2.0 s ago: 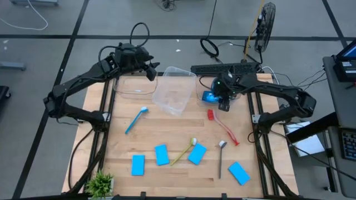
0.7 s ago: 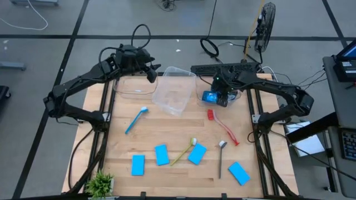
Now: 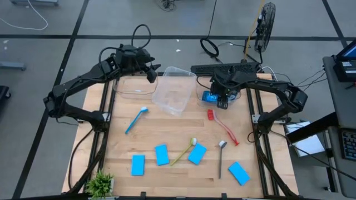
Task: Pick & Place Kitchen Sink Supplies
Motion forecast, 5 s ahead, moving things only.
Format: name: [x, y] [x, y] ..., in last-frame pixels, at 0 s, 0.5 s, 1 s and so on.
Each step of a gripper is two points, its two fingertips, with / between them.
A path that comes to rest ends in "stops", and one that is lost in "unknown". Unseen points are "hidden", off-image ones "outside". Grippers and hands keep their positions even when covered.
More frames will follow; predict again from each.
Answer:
blue dish soap bottle: [212, 97] [213, 100] [213, 101] [213, 101] [213, 101] [213, 101] [213, 102] [214, 103] stops
robot's right gripper: [221, 100]/[222, 94] [224, 102]/[224, 96] [223, 101]/[224, 95] [223, 103]/[223, 95] [223, 103]/[223, 95] [221, 103]/[221, 96] [222, 105]/[221, 98] [223, 104]/[223, 97] [226, 106]/[225, 99] stops

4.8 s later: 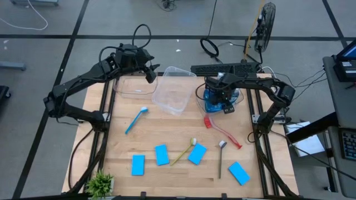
robot's right gripper: [228, 107]/[225, 100] [228, 107]/[225, 101] [228, 107]/[226, 102] [233, 104]/[230, 98] [233, 102]/[229, 96] [234, 104]/[230, 98] [236, 104]/[231, 99] [238, 105]/[234, 100] stops

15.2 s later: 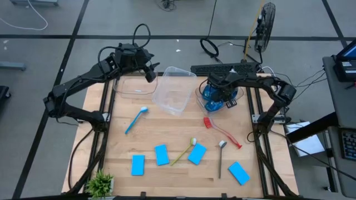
blue dish soap bottle: [210, 94] [210, 94] [208, 94] [207, 94] [205, 95] [204, 95] stops
robot's right gripper: [234, 104]/[232, 101] [232, 108]/[230, 103] [228, 107]/[226, 102] [226, 105]/[224, 101] [222, 107]/[220, 103] [222, 108]/[220, 104] [223, 108]/[221, 104] [222, 105]/[220, 102] [223, 101]/[220, 98] [222, 98]/[220, 95] [224, 92]/[221, 89]

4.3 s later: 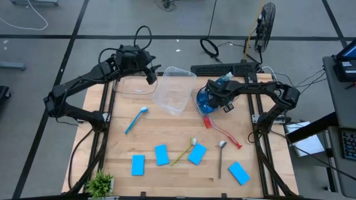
robot's left gripper: [156, 57]/[161, 65] [156, 57]/[161, 65] [156, 57]/[161, 65] [156, 57]/[161, 65] [156, 57]/[161, 65] [157, 59]/[161, 66] [159, 62]/[163, 69] [162, 64]/[165, 73] [163, 68]/[167, 76] [165, 72]/[168, 80] [165, 72]/[168, 80]
robot's right gripper: [222, 99]/[220, 96] [223, 95]/[220, 91] [224, 89]/[221, 86] [224, 84]/[220, 82] [223, 83]/[219, 81] [220, 85]/[216, 84] [218, 87]/[214, 85] [220, 86]/[216, 85] [218, 89]/[213, 88] [216, 92]/[209, 91] [218, 88]/[211, 86]

